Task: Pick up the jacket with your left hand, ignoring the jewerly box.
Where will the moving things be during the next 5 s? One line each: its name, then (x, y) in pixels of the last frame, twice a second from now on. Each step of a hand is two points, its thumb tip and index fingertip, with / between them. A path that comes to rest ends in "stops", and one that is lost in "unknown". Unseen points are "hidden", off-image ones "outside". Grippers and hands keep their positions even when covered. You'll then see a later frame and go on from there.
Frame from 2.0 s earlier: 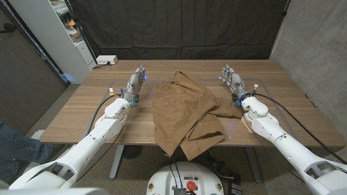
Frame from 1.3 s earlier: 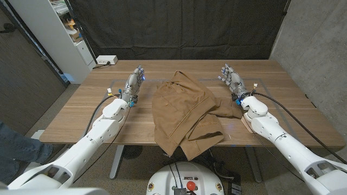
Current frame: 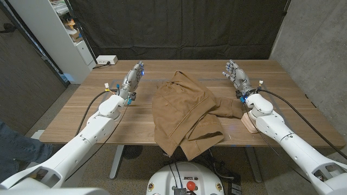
left hand: (140, 64)/(142, 61) (143, 58)/(143, 56) (145, 55)/(146, 54) (146, 54)/(147, 52) (148, 52)/(149, 50) (149, 51)/(150, 49) (151, 49)/(152, 48) (154, 48)/(155, 46) (158, 48)/(158, 45) (161, 48)/(161, 45) (164, 49)/(164, 45)

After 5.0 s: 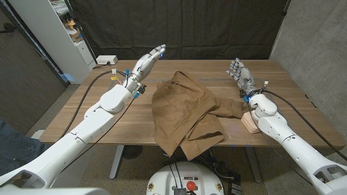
left hand: (164, 49)/(164, 45) (168, 50)/(167, 45) (171, 50)/(170, 45) (175, 52)/(173, 46) (178, 53)/(176, 47) (180, 56)/(177, 48) (182, 59)/(179, 50) (185, 62)/(180, 51) (187, 64)/(182, 52) (189, 68)/(184, 54) (188, 72)/(183, 55)
right hand: (237, 58)/(233, 62) (238, 58)/(233, 62) (239, 58)/(234, 61) (241, 58)/(235, 61) (242, 57)/(236, 61) (242, 57)/(237, 61) stops

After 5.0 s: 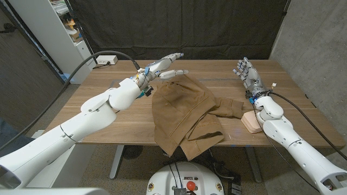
left hand: (188, 72)/(183, 55) (186, 76)/(182, 55) (184, 78)/(182, 55) (182, 81)/(183, 58) (181, 82)/(183, 61) (181, 85)/(184, 62) (181, 87)/(185, 66) (180, 90)/(185, 69) (179, 92)/(185, 73) (179, 94)/(184, 75) (180, 97)/(186, 78)
right hand: (245, 57)/(240, 61) (244, 57)/(239, 61) (243, 56)/(238, 60) (243, 56)/(237, 60) (242, 55)/(237, 58) (241, 54)/(236, 58) (240, 54)/(235, 57) (239, 53)/(234, 57) stops

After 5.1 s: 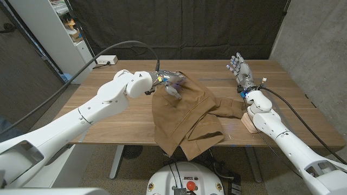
left hand: (181, 98)/(186, 79) (180, 100)/(186, 81) (180, 101)/(186, 83) (181, 103)/(187, 85) (181, 104)/(187, 87) (182, 106)/(188, 89) (183, 107)/(188, 91) (183, 108)/(189, 92) stops

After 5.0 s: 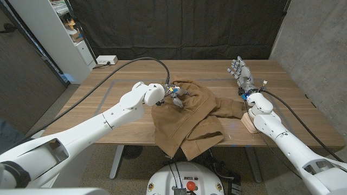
brown jacket: (188, 115) (188, 115) (188, 114) (188, 114) (188, 114) (188, 114) (187, 113) (186, 112) (185, 109) (183, 107) (182, 104)
left hand: (182, 107)/(190, 94) (181, 106)/(189, 94) (179, 104)/(187, 94) (179, 103)/(186, 94) (178, 102)/(185, 94) (178, 102)/(185, 93) (178, 100)/(184, 91) (177, 97)/(184, 88) (176, 94)/(183, 85) (175, 90)/(182, 81) (175, 86)/(181, 76)

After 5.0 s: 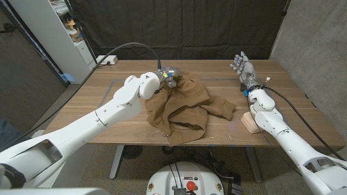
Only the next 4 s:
brown jacket: (182, 104) (180, 101) (179, 99) (177, 96) (175, 93) (173, 90) (172, 88) (170, 84) (169, 81)
left hand: (175, 86)/(181, 76) (173, 83)/(179, 73) (172, 80)/(178, 70) (171, 77)/(177, 66) (170, 73)/(177, 62) (169, 70)/(177, 58) (169, 67)/(176, 55) (168, 63)/(175, 51) (167, 59)/(175, 46)

